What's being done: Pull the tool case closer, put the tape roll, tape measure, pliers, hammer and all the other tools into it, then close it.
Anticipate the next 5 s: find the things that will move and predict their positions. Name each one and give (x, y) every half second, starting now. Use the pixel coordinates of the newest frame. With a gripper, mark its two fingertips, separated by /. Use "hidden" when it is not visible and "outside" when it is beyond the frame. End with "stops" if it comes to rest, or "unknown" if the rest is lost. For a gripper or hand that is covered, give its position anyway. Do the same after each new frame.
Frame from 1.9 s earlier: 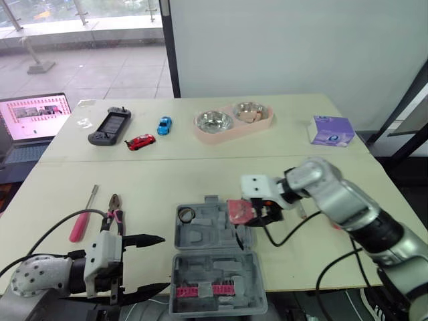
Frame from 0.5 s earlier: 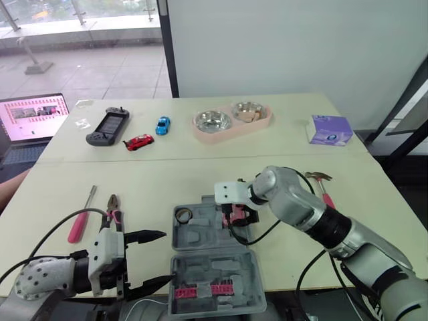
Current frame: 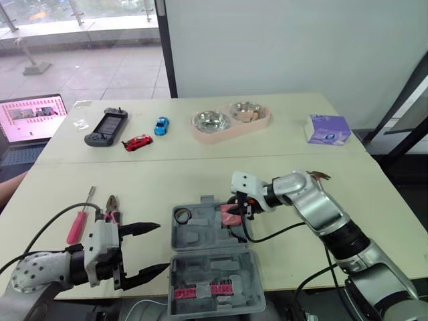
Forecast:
left gripper: (160, 225)/(170, 264) (160, 225)/(169, 263) (160, 226)/(169, 264) (160, 228)/(170, 266) (160, 228)/(170, 266) (161, 227)/(171, 265) (162, 226)/(172, 264) (121, 219)/(135, 249) (25, 254)/(51, 272) (24, 251)/(54, 260) (50, 235)/(81, 237)
right gripper: (227, 201)/(226, 212) (228, 207)/(227, 214) (233, 207)/(231, 213) (233, 209)/(232, 215) (234, 211)/(233, 216) (235, 212)/(234, 217) (235, 213)/(235, 218) (265, 196)/(262, 202) (345, 212)/(330, 226) (324, 205)/(309, 226) (274, 190)/(263, 216)

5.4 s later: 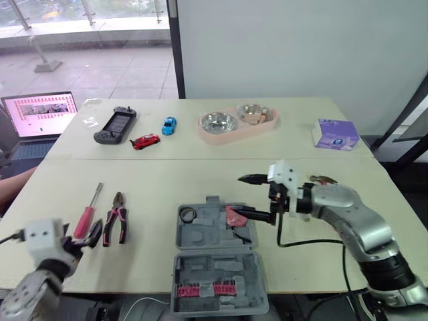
pink and black pliers: (116, 219) (115, 220) (117, 220) (123, 219) (138, 213) (153, 208) (159, 207) (165, 207) (179, 207) (192, 212) (201, 222)
black tape roll: (188, 215) (187, 215) (188, 215) (188, 215) (185, 215) (182, 215) stops
clear tester screwdriver: (301, 202) (300, 202) (301, 202) (302, 203) hidden hidden hidden (290, 196) hidden hidden hidden
left gripper: (69, 223)/(101, 219) (96, 220)/(123, 214) (104, 220)/(125, 217) (117, 217)/(129, 218) (142, 207)/(145, 216) (163, 200)/(161, 215) (169, 200)/(167, 215) (168, 196)/(167, 214) (159, 188)/(161, 212) (145, 192)/(150, 222) (131, 215)/(137, 249)
right gripper: (237, 179)/(229, 209) (231, 182)/(224, 213) (233, 182)/(225, 212) (226, 185)/(220, 215) (204, 190)/(201, 222) (184, 198)/(180, 220) (181, 203)/(177, 214) (184, 204)/(183, 212) (196, 203)/(195, 211) (210, 207)/(208, 215) (220, 217)/(219, 226)

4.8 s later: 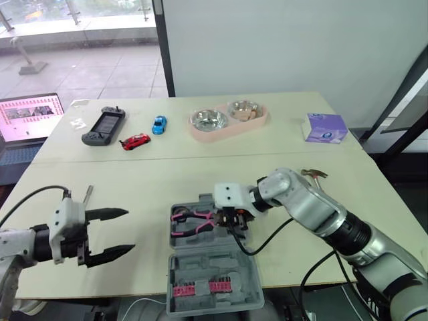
pink and black pliers: (201, 221) (201, 225) (202, 228) (200, 228) (196, 224) (195, 226) (197, 229) (199, 231) (200, 232) stops
left gripper: (129, 212)/(136, 245) (134, 222)/(138, 257) (138, 218)/(142, 252) (136, 216)/(142, 249) (137, 215)/(143, 247) (139, 214)/(145, 247) (140, 214)/(146, 246) (142, 213)/(148, 245) stops
right gripper: (221, 216)/(220, 225) (218, 220)/(217, 228) (219, 223)/(219, 231) (218, 223)/(217, 231) (213, 218)/(213, 226) (213, 220)/(213, 228) (214, 222)/(214, 230) (215, 225)/(215, 233) (210, 220)/(209, 231) (198, 217)/(199, 225) (195, 221)/(197, 226)

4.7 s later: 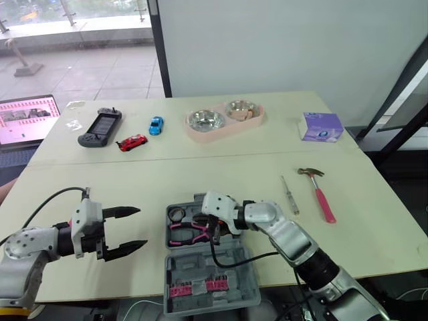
left gripper: (141, 210)/(148, 241) (140, 212)/(147, 243) (138, 213)/(146, 244) (137, 213)/(145, 243) (137, 215)/(144, 245) (137, 215)/(144, 246) (137, 213)/(145, 243) (134, 214)/(142, 243) (133, 218)/(141, 246) (147, 236)/(152, 255) (173, 250)/(171, 254)
right gripper: (193, 217)/(195, 223) (196, 224)/(198, 228) (199, 230)/(201, 234) (199, 237)/(200, 242) (196, 239)/(196, 244) (197, 239)/(197, 244) (193, 225)/(194, 229) (194, 226)/(196, 230) (208, 227)/(208, 231) (256, 229)/(254, 233) (261, 240)/(260, 244)

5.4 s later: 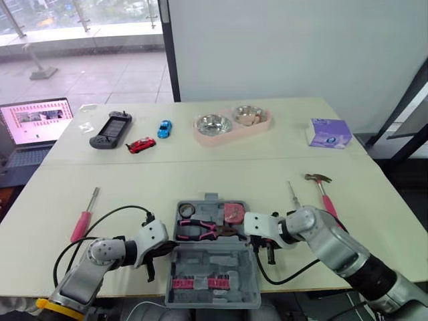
pink tape measure: (234, 213) (229, 197) (227, 190) (229, 193) stops
pink and black pliers: (207, 230) (204, 213) (203, 205) (203, 208) stops
gray tool case: (213, 253) (210, 232) (210, 223) (210, 226) stops
black tape roll: (187, 210) (185, 195) (184, 189) (184, 191) stops
clear tester screwdriver: (296, 201) (296, 200) (297, 200) (297, 200) (297, 200) (297, 200) (297, 200) (296, 200) (295, 200) (296, 200) (288, 208)
left gripper: (178, 243)/(175, 247) (178, 224)/(173, 229) (177, 217)/(173, 221) (178, 220)/(173, 224) (179, 221)/(174, 225) (132, 223)/(132, 228) (46, 227)/(62, 237) (41, 227)/(65, 241) (74, 222)/(95, 240) (151, 217)/(164, 249) (155, 217)/(168, 250)
right gripper: (250, 239)/(250, 243) (241, 219)/(241, 224) (237, 211)/(237, 215) (238, 213)/(239, 218) (239, 215)/(239, 219) (272, 205)/(270, 213) (334, 191)/(322, 207) (341, 196)/(321, 213) (325, 201)/(303, 214) (309, 199)/(287, 201) (296, 209)/(282, 210)

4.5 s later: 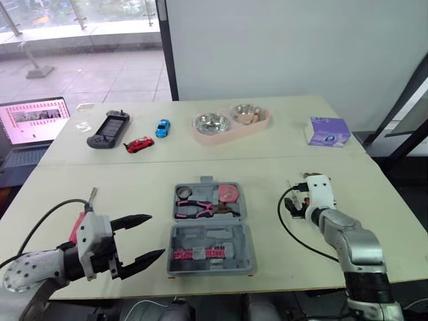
clear tester screwdriver: (296, 200) (288, 209) (280, 218) (274, 236) (274, 243) (276, 246) (277, 246) (273, 240) (269, 233) (279, 235) (273, 233)
left gripper: (152, 217)/(165, 249) (156, 217)/(169, 250) (158, 218)/(172, 250) (158, 220)/(170, 255) (159, 220)/(170, 255) (161, 217)/(172, 251) (162, 215)/(173, 248) (161, 212)/(173, 245) (160, 209)/(173, 242) (160, 211)/(173, 243) (159, 215)/(171, 247)
right gripper: (308, 199)/(287, 201) (295, 210)/(282, 211) (283, 220)/(277, 222) (281, 234)/(263, 236) (280, 233)/(260, 238) (280, 226)/(263, 233) (279, 222)/(264, 230) (275, 225)/(264, 232) (271, 229)/(264, 234) (283, 237)/(280, 242) (271, 232)/(270, 236)

